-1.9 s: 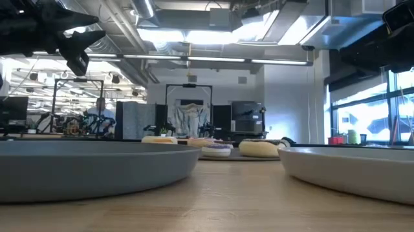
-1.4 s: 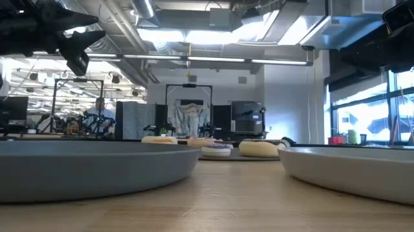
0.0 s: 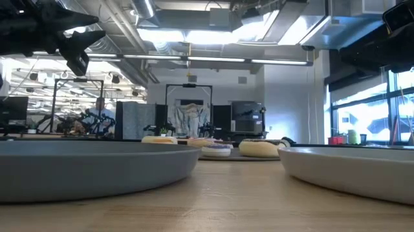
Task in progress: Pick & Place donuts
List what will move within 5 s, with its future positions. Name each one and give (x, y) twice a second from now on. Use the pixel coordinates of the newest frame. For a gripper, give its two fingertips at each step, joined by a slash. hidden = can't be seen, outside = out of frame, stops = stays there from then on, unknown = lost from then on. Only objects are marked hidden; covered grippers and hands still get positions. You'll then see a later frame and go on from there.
chocolate frosted donut: (259, 148) (259, 148) (259, 148) (259, 148) (259, 148) (259, 148) (259, 148) (259, 147) (288, 114) (325, 115) (343, 142)
robot's left gripper: (105, 33)/(99, 21) (105, 33)/(98, 21) (105, 33)/(98, 21) (105, 33)/(99, 21) (105, 33)/(99, 22) (111, 40)/(107, 30) stops
robot's right gripper: (352, 53)/(342, 58) (352, 52)/(342, 59) (352, 49)/(341, 60) (365, 13)/(341, 36) (308, 35)/(302, 45) (270, 110)/(267, 110) (264, 143)/(262, 141) (263, 147)/(262, 146) (271, 110)/(270, 110) (330, 104)/(327, 105) (336, 137)/(333, 138)

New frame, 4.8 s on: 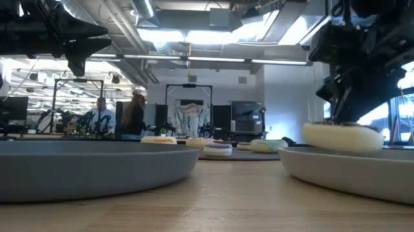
chocolate frosted donut: (343, 139) (345, 143) (348, 144) (350, 146) stops
green frosted donut: (268, 146) (268, 146) (268, 146) (268, 146) (268, 146) (268, 146) (269, 145) (271, 137) (303, 110) (386, 79) hidden
small purple sprinkled donut: (217, 150) (217, 150) (217, 150) (217, 150) (218, 150) (218, 150) (220, 150) (229, 150) stops
robot's right gripper: (335, 132)/(333, 132) (338, 137)/(335, 138) (340, 137)/(332, 139) (342, 120)/(330, 124) (312, 97)/(306, 100) (277, 127)/(275, 125) (275, 150)/(273, 146) (274, 136)/(274, 135) (310, 101)/(310, 101) outside outside

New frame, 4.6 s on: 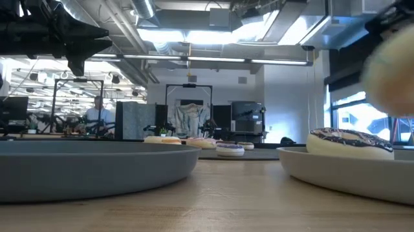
chocolate frosted donut: (350, 146) (350, 146) (351, 146) (351, 146) (351, 146) (351, 146) (355, 147) (360, 148) (365, 149) stops
white plate: (398, 173) (399, 173) (400, 173) (400, 173) (400, 173) (400, 173) (402, 173) (406, 174) (409, 175) stops
robot's left gripper: (112, 43)/(109, 34) (112, 46)/(109, 38) (113, 47)/(110, 39) (113, 47)/(110, 39) (113, 47)/(110, 39) (113, 47)/(110, 39) (113, 47)/(110, 39) (113, 47)/(110, 39) (113, 47)/(110, 39) (113, 47)/(110, 39) (107, 39)/(100, 29)
robot's right gripper: outside outside outside (393, 61)/(368, 67) (319, 111)/(309, 109) (316, 118)/(305, 114) (329, 134)/(316, 130) (331, 133)/(317, 128) (272, 102)/(267, 101) (240, 80)/(239, 82) (258, 80)/(254, 84)

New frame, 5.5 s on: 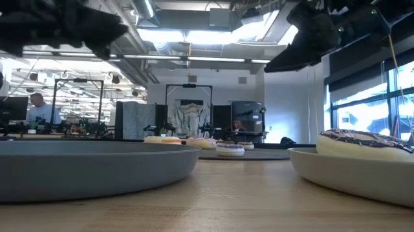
small orange frosted donut: (170, 144) (170, 144) (170, 144) (170, 144) (170, 144) (170, 144) (170, 144) (170, 144) (175, 130) (179, 90) (131, 108)
robot's left gripper: (130, 29)/(123, 22) (177, 43)/(174, 32) (192, 93)/(195, 88) (173, 127)/(176, 126) (171, 128)/(174, 127) (168, 129)/(174, 128) (167, 130)/(177, 128) (162, 147)/(170, 147) (165, 144)/(168, 144) (178, 96)/(178, 96) (129, 105)/(129, 105)
robot's right gripper: (266, 67)/(264, 70) (261, 80)/(260, 83) (264, 95)/(263, 97) (265, 97)/(264, 98) (265, 97)/(264, 98) (266, 98)/(264, 99) (269, 101)/(267, 102) (269, 101)/(267, 102) (269, 101)/(267, 102) (268, 77)/(262, 82) (251, 16)/(240, 28)

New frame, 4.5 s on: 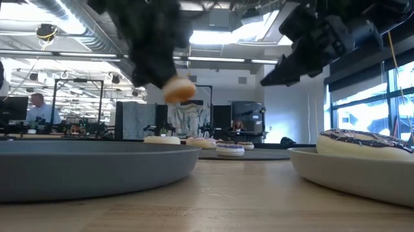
small orange frosted donut: (179, 90) (131, 108) (93, 124) (96, 128) (100, 130) (101, 133) (102, 137) (97, 140) (98, 147) (99, 151) (99, 151)
robot's left gripper: (178, 96)/(178, 96) (129, 105)/(129, 105) (92, 134)/(92, 133) (104, 136)/(103, 136) (107, 136)/(106, 135) (108, 136)/(105, 134) (106, 137)/(102, 134) (98, 138)/(94, 135) (98, 139)/(94, 134) (106, 123)/(102, 114) (182, 93)/(186, 83)
robot's right gripper: (268, 77)/(262, 82) (251, 16)/(240, 28) (197, 55)/(191, 65) (144, 91)/(145, 98) (113, 100)/(117, 106) (111, 104)/(118, 108) (113, 116)/(121, 118) (116, 121)/(123, 122) (125, 134)/(130, 133) (132, 124)/(136, 124) (250, 89)/(246, 92)

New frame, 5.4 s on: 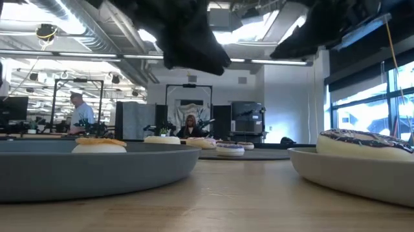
small orange frosted donut: (99, 151) (99, 151) (99, 151) (99, 151) (99, 151) (99, 151) (99, 151) (100, 151) (103, 150) (106, 150) (107, 150)
small purple sprinkled donut: (230, 150) (230, 150) (230, 150) (230, 150) (235, 137) (195, 112) (92, 109) (44, 124) (44, 137) (44, 150) (45, 157)
robot's left gripper: (223, 73)/(230, 65) (223, 118)/(230, 115) (222, 144)/(230, 142) (221, 150)/(228, 149) (229, 148)/(229, 148) (205, 103)/(205, 102) (84, 98)/(83, 98) (59, 130)/(58, 130) (59, 144)/(58, 143) (58, 145)/(57, 144) (63, 142)/(57, 138)
robot's right gripper: (277, 49)/(271, 56) (283, 55)/(277, 61) (283, 56)/(278, 61) stops

